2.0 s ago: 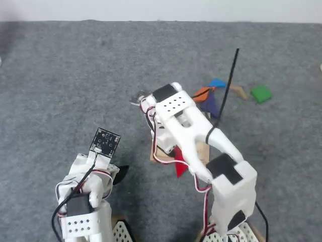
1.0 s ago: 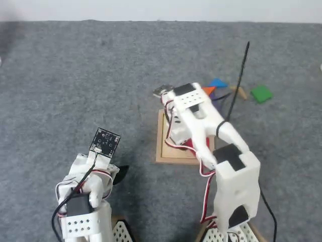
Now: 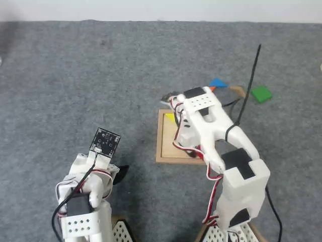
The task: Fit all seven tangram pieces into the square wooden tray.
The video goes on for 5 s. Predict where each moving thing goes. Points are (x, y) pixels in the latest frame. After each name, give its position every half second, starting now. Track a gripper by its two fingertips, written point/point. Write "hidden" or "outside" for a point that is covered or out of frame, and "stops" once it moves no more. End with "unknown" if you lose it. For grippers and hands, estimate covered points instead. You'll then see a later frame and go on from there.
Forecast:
square wooden tray: (185, 137) (191, 131) (190, 131) (190, 131) (190, 132) (189, 132) (189, 132) (185, 131) (170, 131) stops
large red triangle: (202, 145) (204, 135) (204, 133) (206, 130) (202, 133) (198, 136) (199, 136) (194, 136) (175, 139) (174, 138) (169, 137)
large yellow triangle: (185, 120) (186, 115) (185, 115) (185, 115) (184, 116) (184, 116) (184, 116) (182, 115) (173, 115) (173, 115) hidden
right gripper: (194, 156)/(208, 148) (204, 145)/(216, 136) (200, 141)/(213, 133) (203, 137)/(215, 130) (199, 143)/(211, 135) (199, 146)/(210, 138) (212, 141)/(221, 135) (218, 137)/(225, 134) (198, 141)/(205, 137) (194, 140)/(201, 136) (183, 140)/(190, 137)

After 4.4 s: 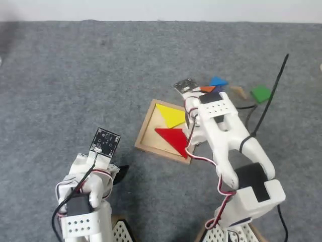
square wooden tray: (170, 131) (170, 131) (170, 131) (170, 131) (170, 131) (170, 131) (175, 130) (182, 131) (187, 132) stops
large red triangle: (175, 139) (170, 137) (165, 136) (159, 133) (154, 128) (154, 126) (159, 126) (167, 125) (174, 123) stops
large yellow triangle: (173, 115) hidden hidden hidden hidden hidden hidden hidden (196, 118) stops
left gripper: (129, 166)/(126, 165) (129, 166)/(126, 165) (129, 166)/(126, 165) (129, 166)/(126, 165) (129, 166)/(126, 165) (129, 166)/(126, 165) (129, 166)/(126, 165) (129, 165)/(124, 164) (119, 147)/(87, 138) (127, 117)/(86, 103) (144, 115)/(106, 100)
right gripper: (197, 140)/(204, 136) (185, 140)/(192, 137) (173, 141)/(180, 137) (164, 139)/(171, 135) (160, 133)/(167, 129) (164, 131)/(171, 128) (173, 133)/(179, 130) (186, 139)/(193, 135) (202, 127)/(209, 124) (222, 130)/(229, 129) (225, 134)/(233, 133)

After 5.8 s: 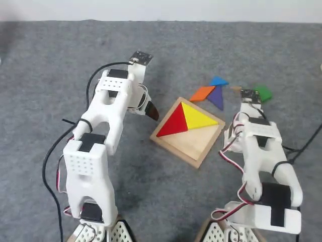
square wooden tray: (188, 132) (194, 137) (192, 139) (188, 138) stops
large red triangle: (175, 123) (181, 132) (176, 138) (172, 138) stops
large yellow triangle: (196, 118) (198, 121) (190, 123) (186, 122) stops
orange parallelogram: (202, 94) (202, 94) (202, 94) (202, 94) (202, 94) (202, 94) (201, 94) (199, 95) (196, 95) (195, 97) (196, 99)
left gripper: (157, 119)/(123, 104) (165, 138)/(132, 118) (161, 147)/(132, 120) (143, 102)/(102, 85) (129, 100)/(85, 89) (127, 121)/(84, 113) (129, 129)/(87, 121) stops
right gripper: (233, 139)/(242, 140) (225, 136)/(232, 136) (222, 133)/(229, 131) (225, 117)/(234, 115) (229, 98)/(240, 96) (212, 86)/(226, 85) (196, 88)/(212, 88) (194, 92)/(209, 92) (193, 93)/(209, 93) (192, 95)/(206, 95) (191, 98)/(203, 97)

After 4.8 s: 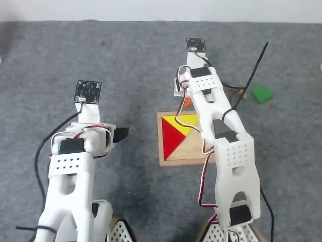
square wooden tray: (187, 138) (187, 138) (187, 138) (187, 138) (187, 138) (188, 137) (189, 137) (191, 137) (194, 136) stops
large red triangle: (171, 138) (171, 138) (171, 138) (171, 138) (171, 138) (171, 138) (173, 137) (176, 137) (179, 136) stops
large yellow triangle: (184, 122) (184, 122) (184, 122) (184, 122) (184, 121) (184, 121) (186, 121) (189, 121) (192, 121) stops
orange parallelogram: (195, 99) (196, 100) (205, 102) (202, 127) (200, 133) (202, 133) (204, 134) (206, 135) (208, 136) (209, 134) (210, 129)
left gripper: (129, 129)/(87, 122) (129, 130)/(87, 122) (130, 130)/(88, 122) (133, 132)/(92, 123) (137, 134)/(96, 123) stops
right gripper: (190, 98)/(202, 96) (191, 98)/(203, 97) (199, 99)/(211, 98) (197, 123)/(208, 122) (195, 129)/(207, 128) (197, 130)/(208, 128) (199, 131)/(211, 129) (202, 133)/(214, 132) (205, 135)/(217, 134) (208, 132)/(220, 131) (211, 125)/(222, 124)

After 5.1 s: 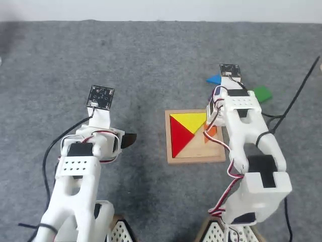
right gripper: (212, 124)/(223, 123) (214, 123)/(223, 123) (213, 124)/(221, 124) (213, 117)/(220, 117) (213, 117)/(220, 117) (209, 127)/(217, 126) (214, 121)/(222, 120) (235, 99)/(245, 98) (235, 93)/(248, 92) (232, 94)/(245, 91) (232, 95)/(242, 89)

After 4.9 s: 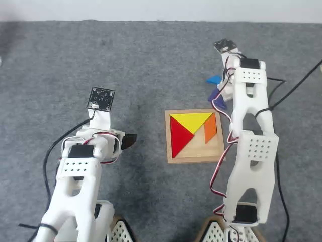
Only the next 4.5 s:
small tan triangle: hidden hidden (232, 81) (209, 111) (202, 134) (201, 143) (200, 147) stops
right gripper: (232, 96)/(242, 90) (234, 92)/(243, 88) (229, 80)/(238, 79) (205, 109)/(215, 107) (198, 131)/(207, 129) (197, 140)/(206, 138) (196, 144)/(205, 141) (196, 145)/(206, 142) (197, 147)/(207, 143) (197, 148)/(207, 144)

